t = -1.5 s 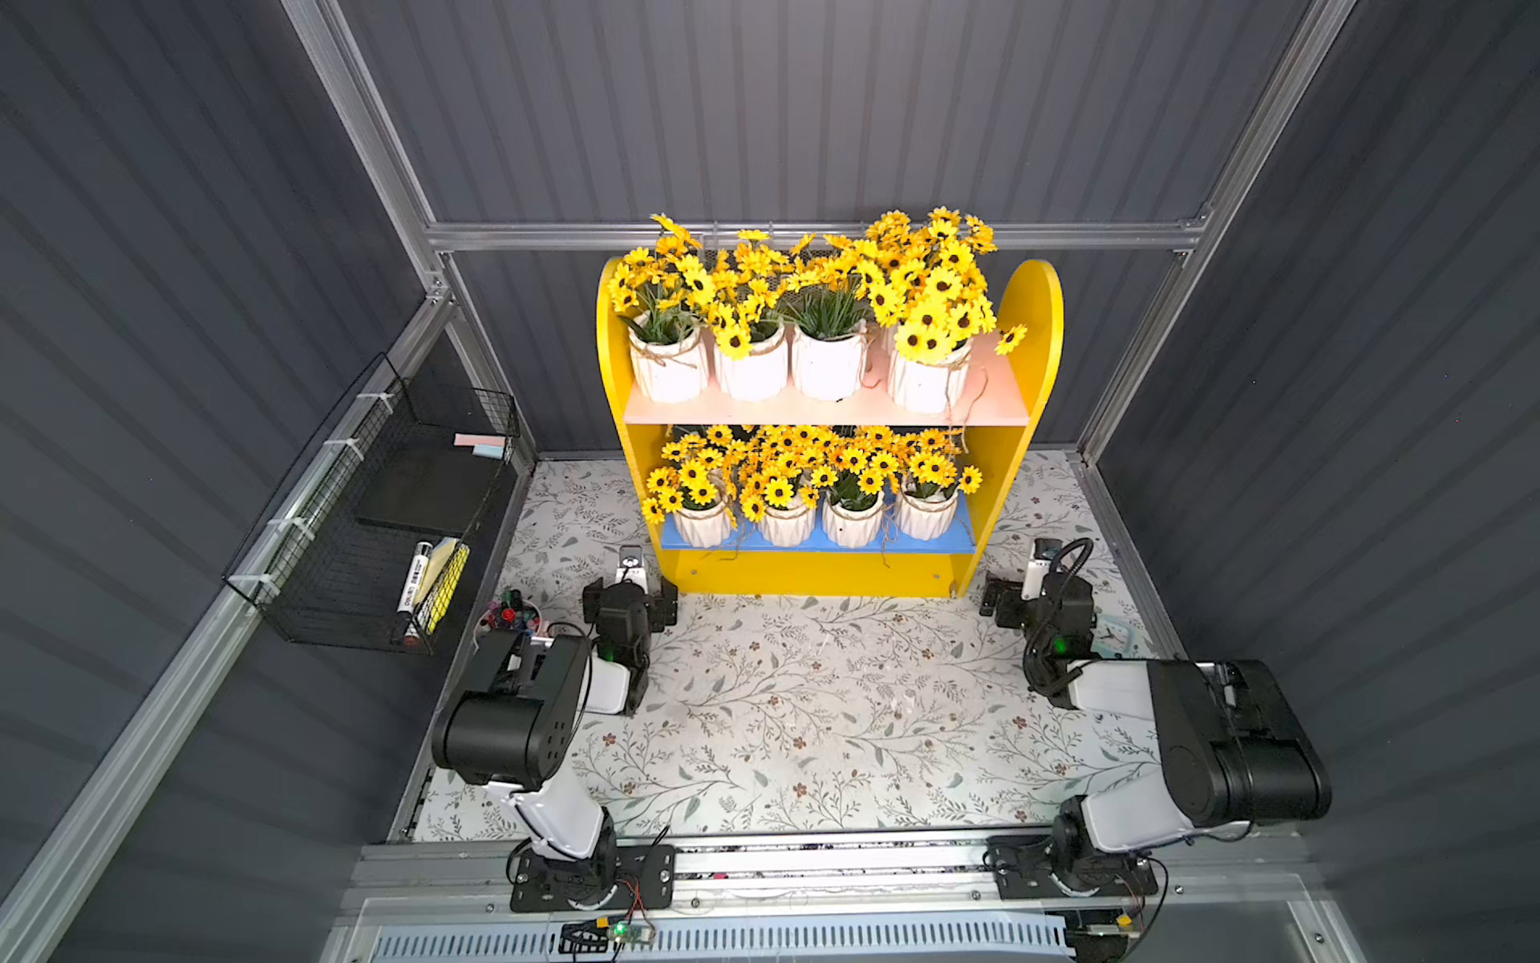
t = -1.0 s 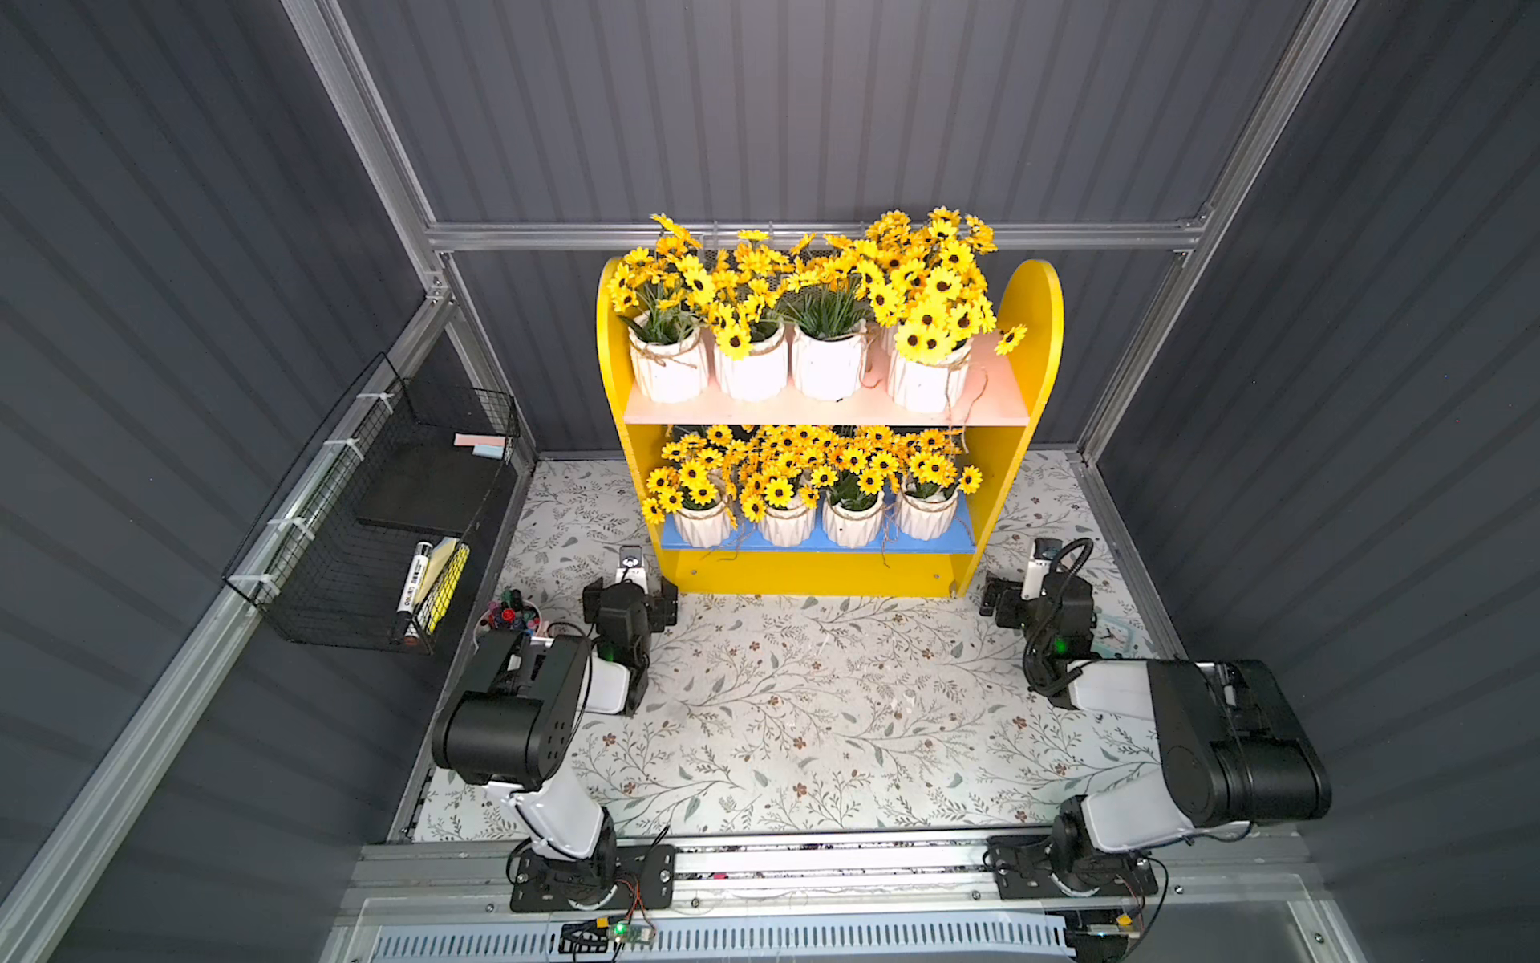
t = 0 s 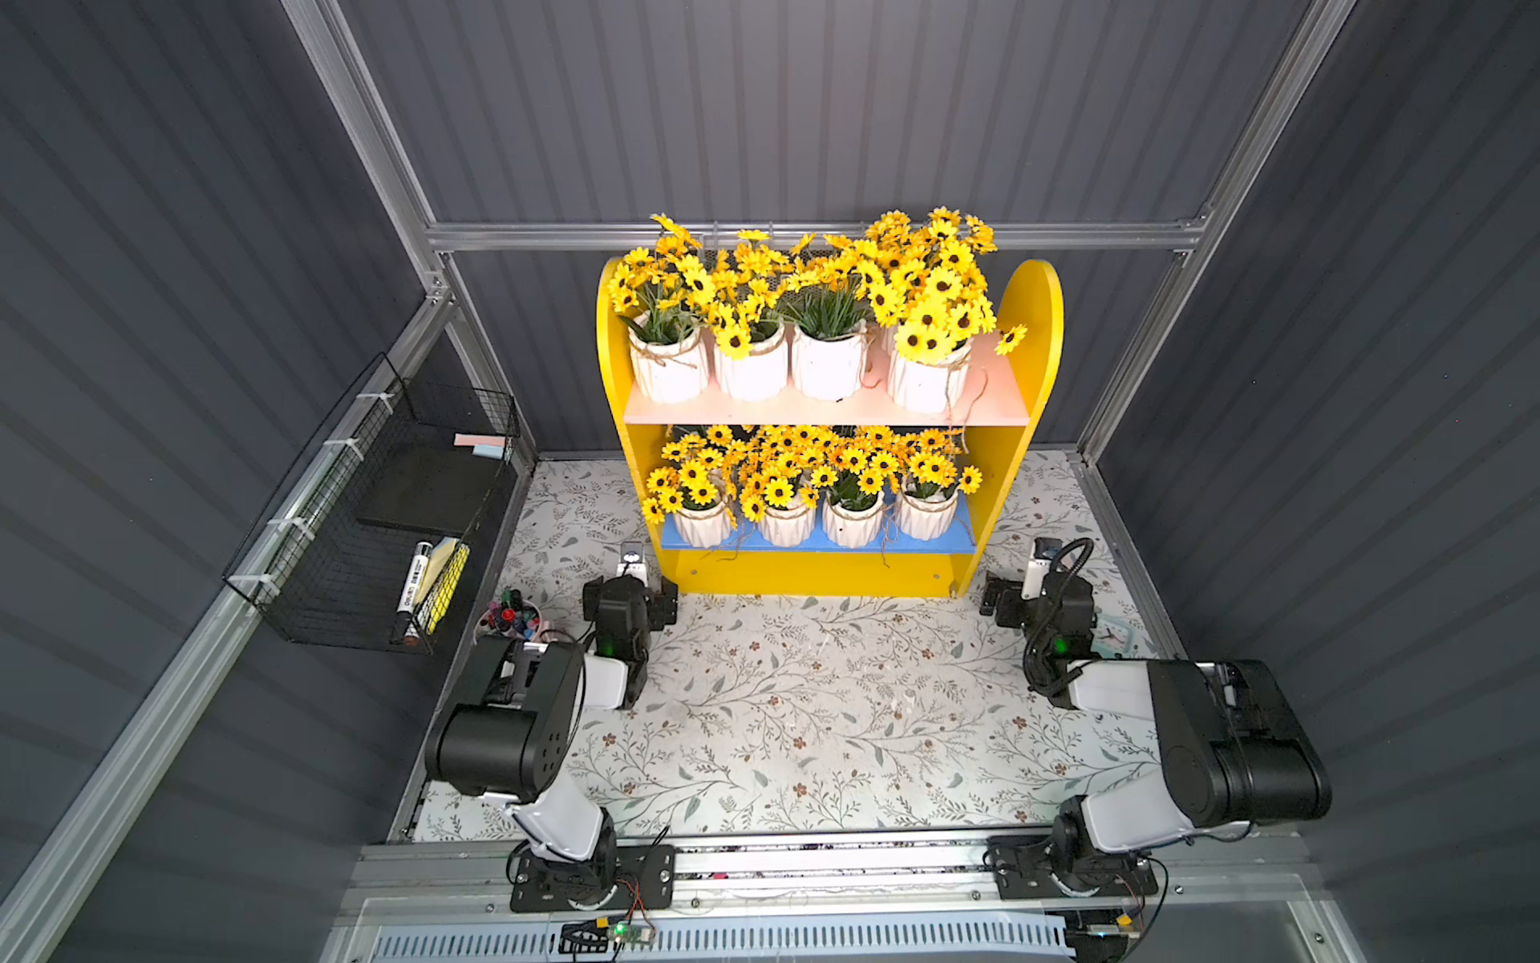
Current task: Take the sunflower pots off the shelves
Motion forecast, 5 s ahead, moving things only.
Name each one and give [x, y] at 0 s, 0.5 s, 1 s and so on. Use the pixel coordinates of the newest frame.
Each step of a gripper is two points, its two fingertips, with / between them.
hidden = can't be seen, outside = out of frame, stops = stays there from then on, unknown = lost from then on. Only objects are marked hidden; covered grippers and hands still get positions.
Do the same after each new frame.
robot's left gripper: [605, 579]/[661, 578] [575, 558]/[639, 548] [583, 532]/[645, 516] [614, 492]/[673, 484] [629, 482]/[686, 482] stops
robot's right gripper: [988, 572]/[1044, 576] [987, 547]/[1049, 548] [1019, 558]/[1066, 579] [945, 540]/[1004, 528] [919, 444]/[994, 421] [915, 376]/[991, 362] [905, 366]/[977, 353] [908, 354]/[980, 344] [896, 354]/[965, 343] [894, 348]/[964, 339] [889, 342]/[959, 334]

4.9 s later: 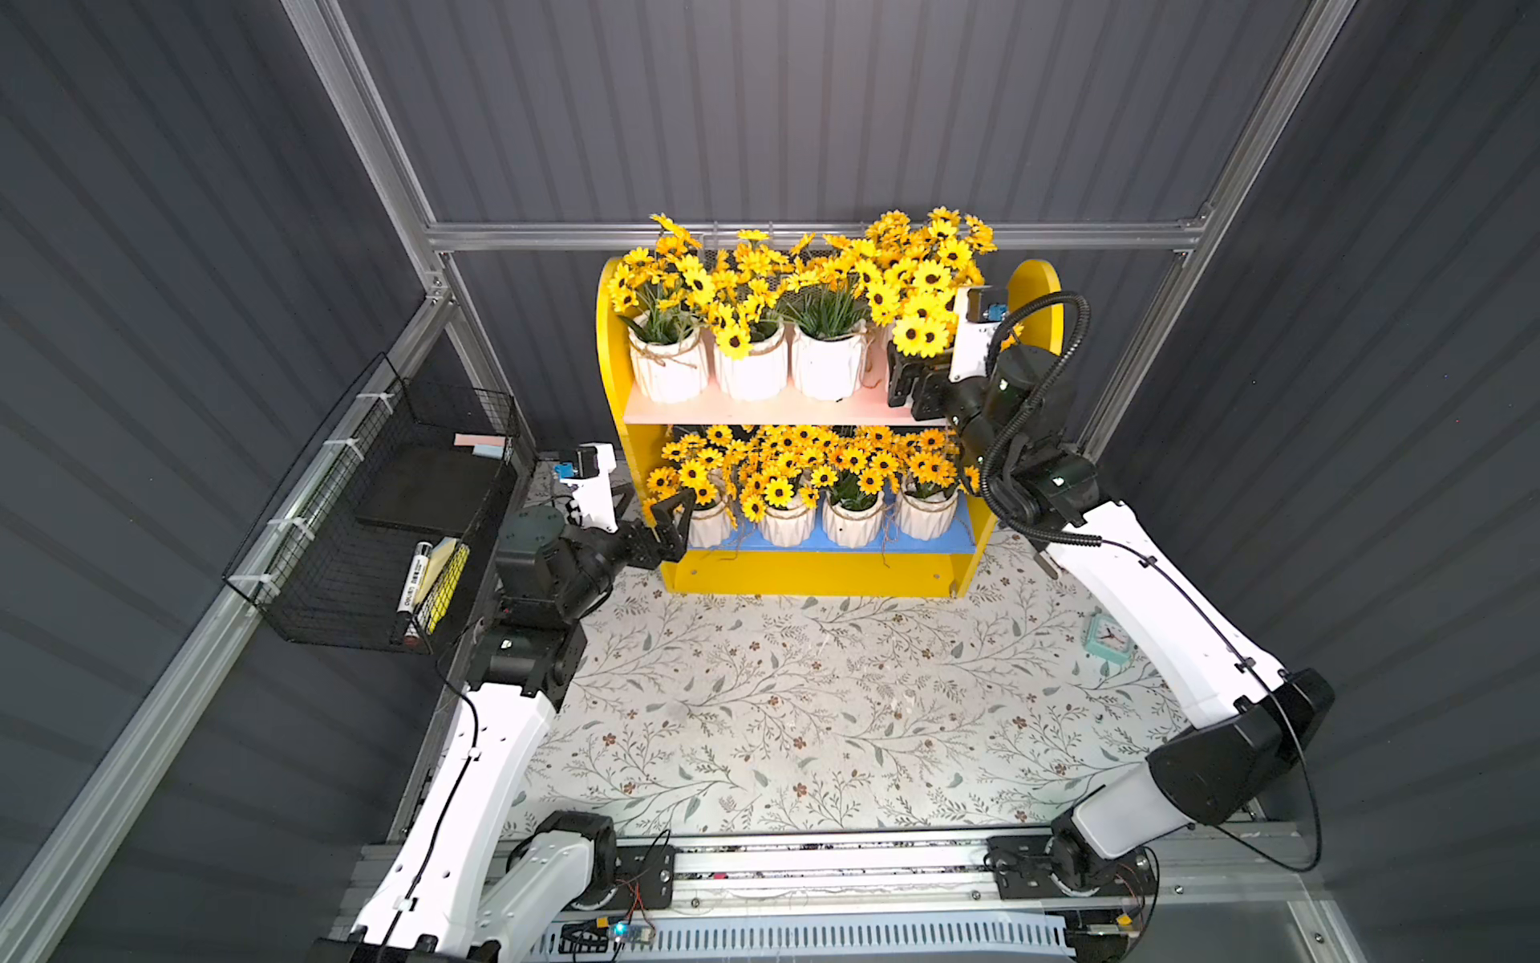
white sunflower pot: [926, 325] [927, 325] [928, 325] [929, 326] [931, 327] [933, 327] [937, 329] [938, 330] [932, 331] [928, 335] [896, 362]
robot's right gripper: [890, 342]/[959, 334] [891, 341]/[958, 333] [893, 340]/[959, 331] [896, 340]/[960, 331] [897, 343]/[962, 332] [902, 342]/[967, 331] [906, 343]/[969, 331] [906, 344]/[968, 332] [902, 343]/[964, 328] [895, 349]/[958, 330] [866, 375]/[927, 349]

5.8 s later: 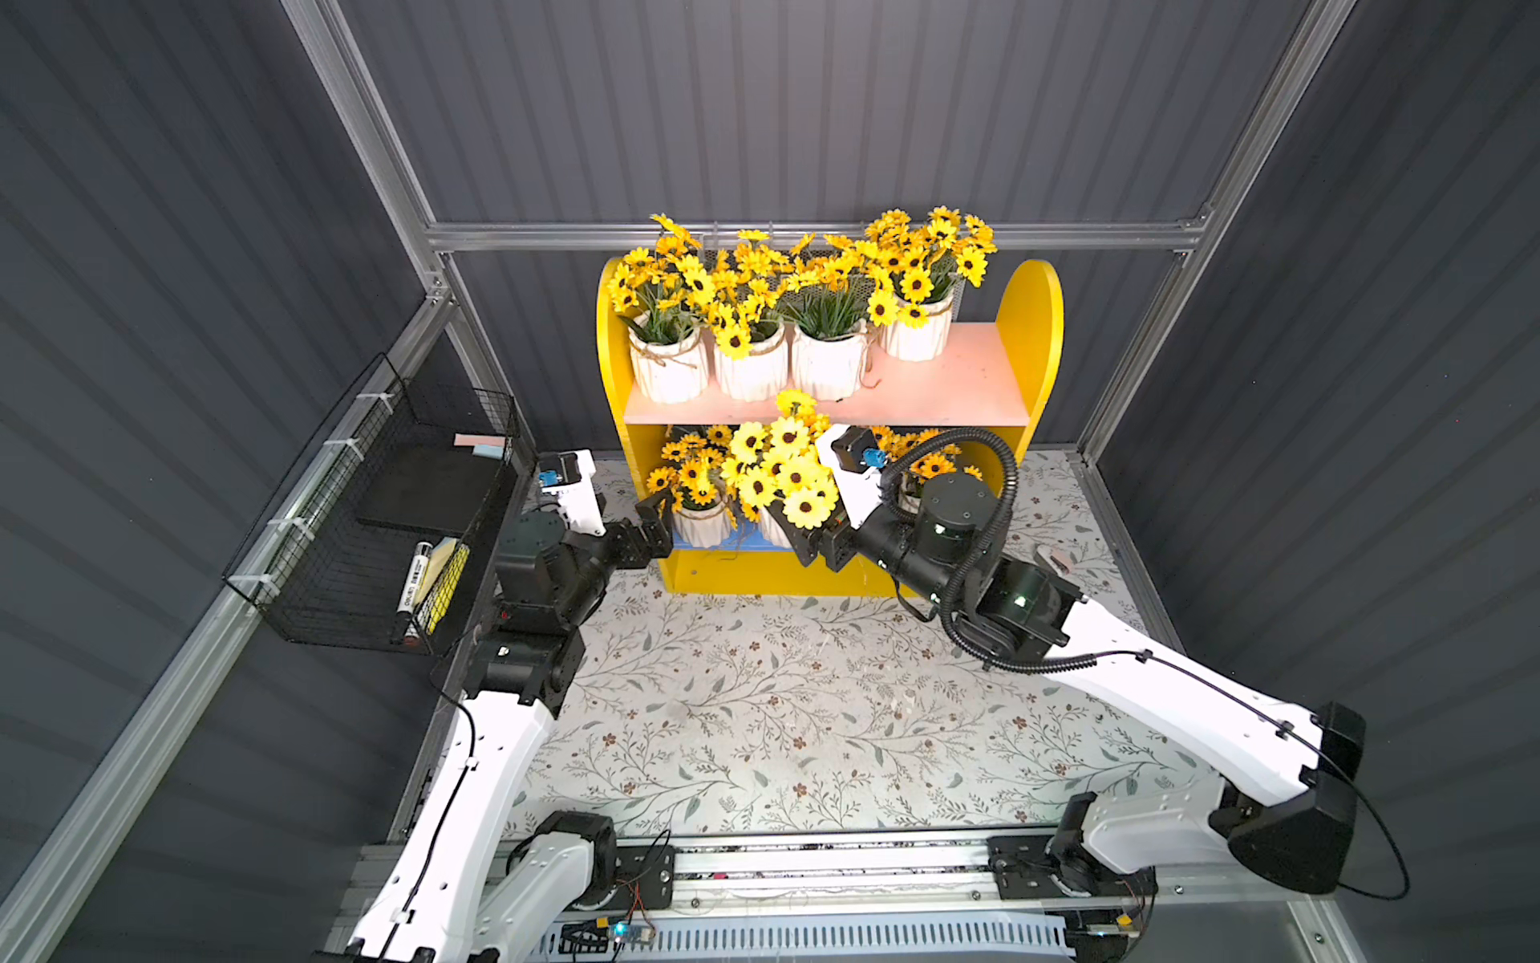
white sunflower pot: [787, 472] [715, 539] [687, 591] [673, 622] [674, 641] [681, 648] stops
robot's left gripper: [607, 500]/[667, 491] [557, 531]/[622, 508] [537, 536]/[604, 509] [539, 535]/[606, 509] [547, 528]/[613, 504] [557, 522]/[623, 501] [567, 521]/[631, 502] [581, 519]/[644, 503] [605, 506]/[665, 499] [650, 459]/[708, 464] [699, 453]/[753, 479]
robot's right gripper: [767, 496]/[817, 451] [709, 563]/[749, 515] [680, 607]/[715, 563] [663, 648]/[694, 604] [668, 668]/[698, 624] [670, 674]/[706, 625] [681, 678]/[717, 627] [712, 706]/[746, 655] [747, 687]/[788, 639] [800, 604]/[855, 561] [860, 477]/[928, 448]

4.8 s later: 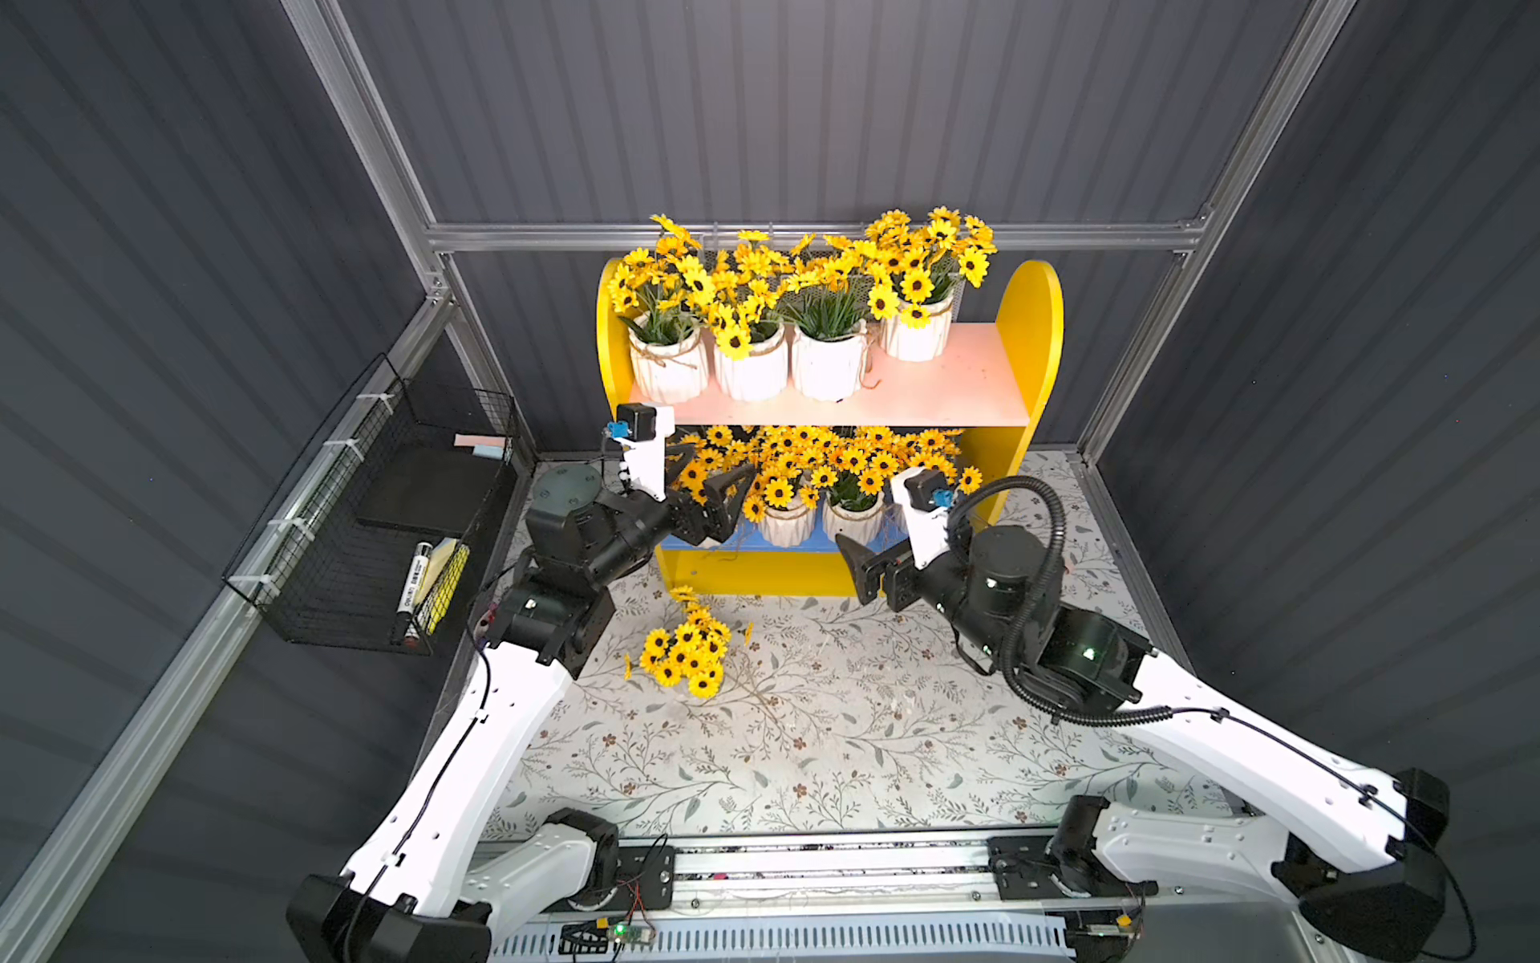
robot's right gripper: [839, 531]/[902, 495] [877, 398]/[950, 380] [896, 337]/[965, 326] [885, 315]/[953, 305] [886, 300]/[955, 290] [882, 299]/[949, 289] [881, 300]/[948, 290] [877, 306]/[943, 295] [877, 305]/[942, 295] [879, 304]/[940, 295] [884, 316]/[946, 304]

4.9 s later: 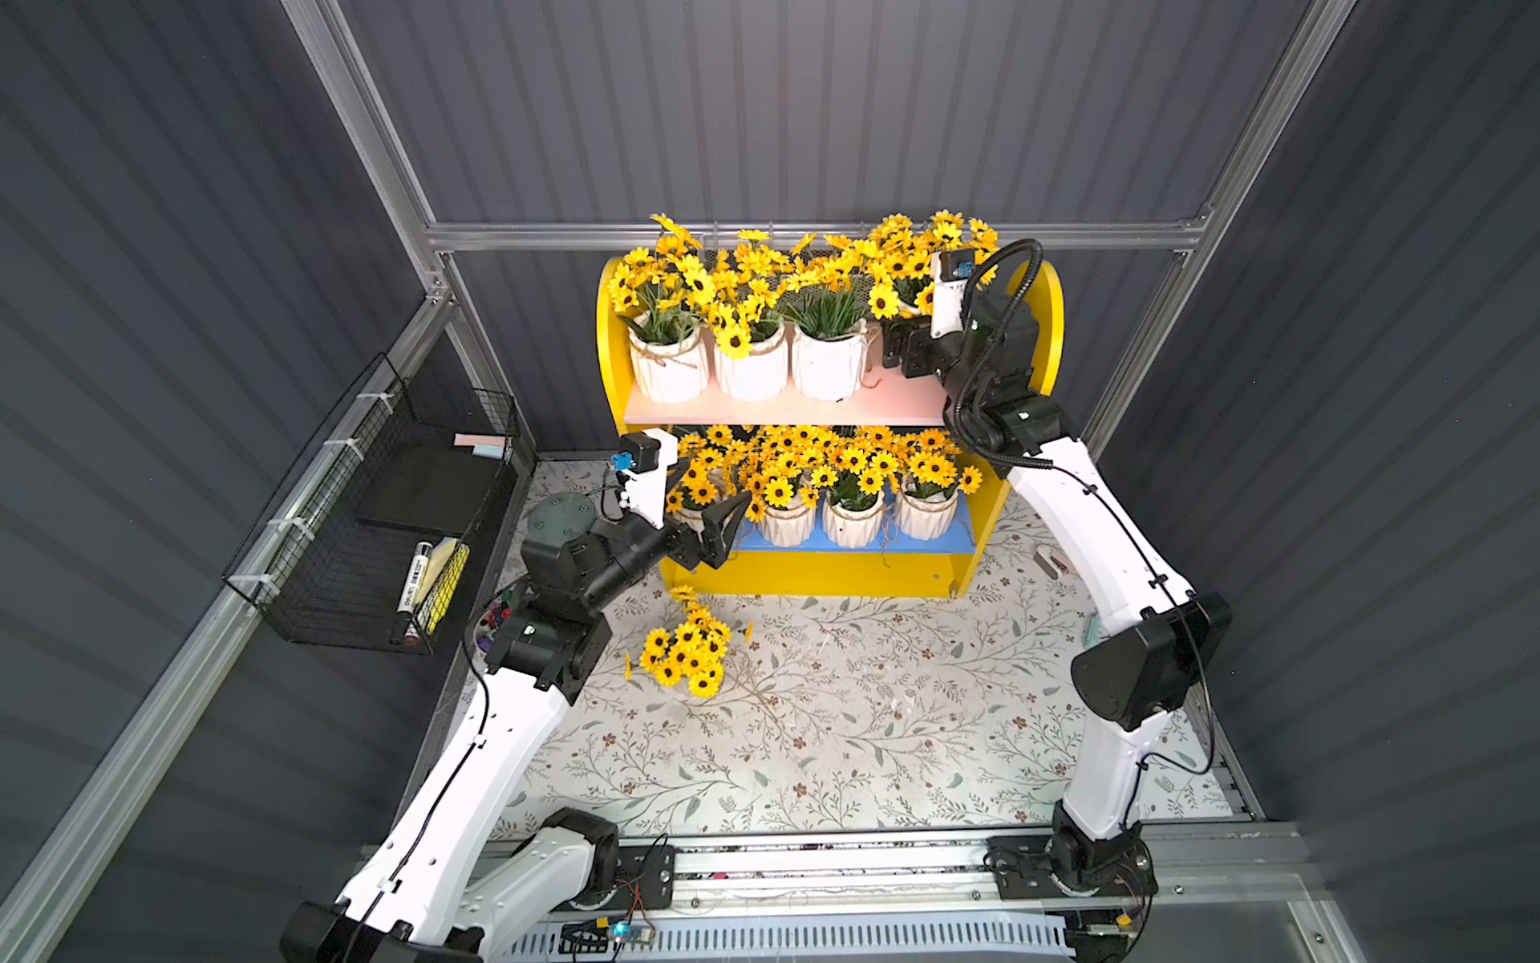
white sunflower pot: [926, 289] [948, 308] [948, 307] [947, 304] [955, 307] [962, 311] [973, 348] [898, 483] [832, 573] [793, 627] [784, 633]
robot's left gripper: [693, 465]/[749, 494] [693, 464]/[749, 493] [692, 465]/[748, 494] [692, 466]/[749, 495] [693, 466]/[749, 495] [693, 466]/[749, 495] [692, 466]/[749, 495] [640, 467]/[706, 474] [575, 493]/[646, 476] stops
robot's right gripper: [882, 311]/[943, 300] [898, 339]/[960, 325] [895, 338]/[960, 325] [896, 333]/[957, 321] [895, 340]/[955, 325] [904, 344]/[968, 325] [919, 383]/[984, 362] [850, 521]/[908, 478] [787, 645]/[829, 600] [774, 664]/[815, 626] [763, 659]/[805, 626]

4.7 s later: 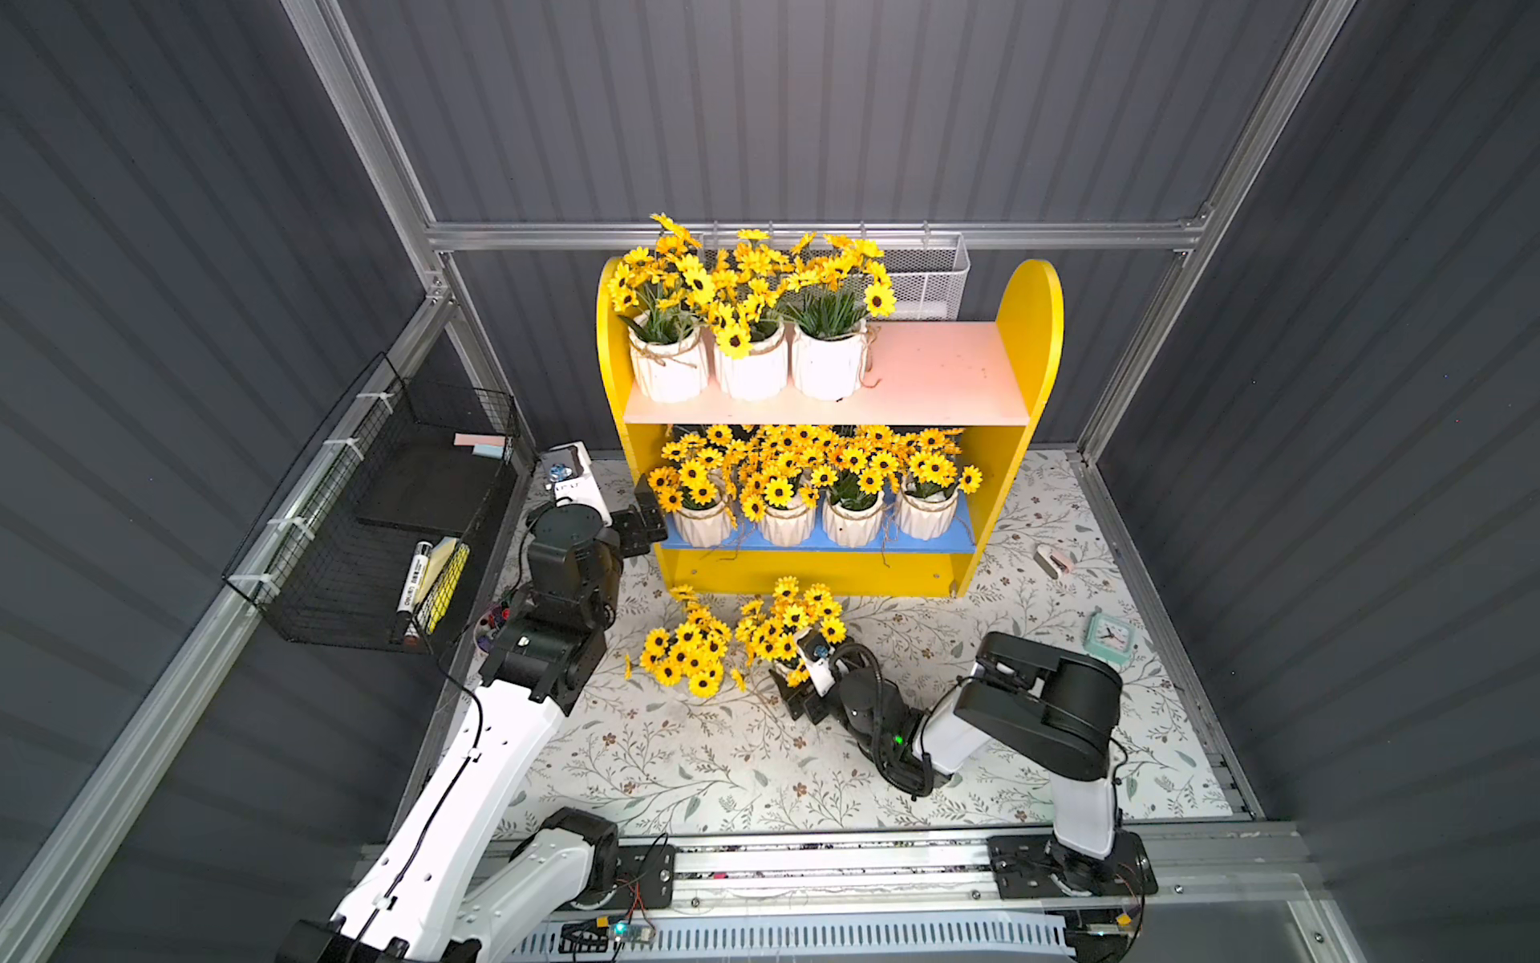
white sunflower pot: [792, 633] [779, 633] stops
robot's left gripper: [574, 496]/[645, 479] [578, 496]/[649, 480] [581, 497]/[651, 481] [585, 497]/[655, 483] [595, 495]/[664, 483] [601, 494]/[669, 484] [604, 493]/[673, 484] [638, 488]/[702, 488] [735, 495]/[783, 527] [727, 487]/[775, 531] [678, 477]/[739, 506]
robot's right gripper: [772, 666]/[813, 631] [755, 656]/[797, 624] [734, 665]/[777, 633] [730, 683]/[775, 647] [746, 690]/[792, 654] [754, 701]/[799, 662] [763, 706]/[807, 664] [799, 702]/[846, 659] [836, 625]/[895, 587] [858, 486]/[929, 454] [838, 396]/[905, 369]

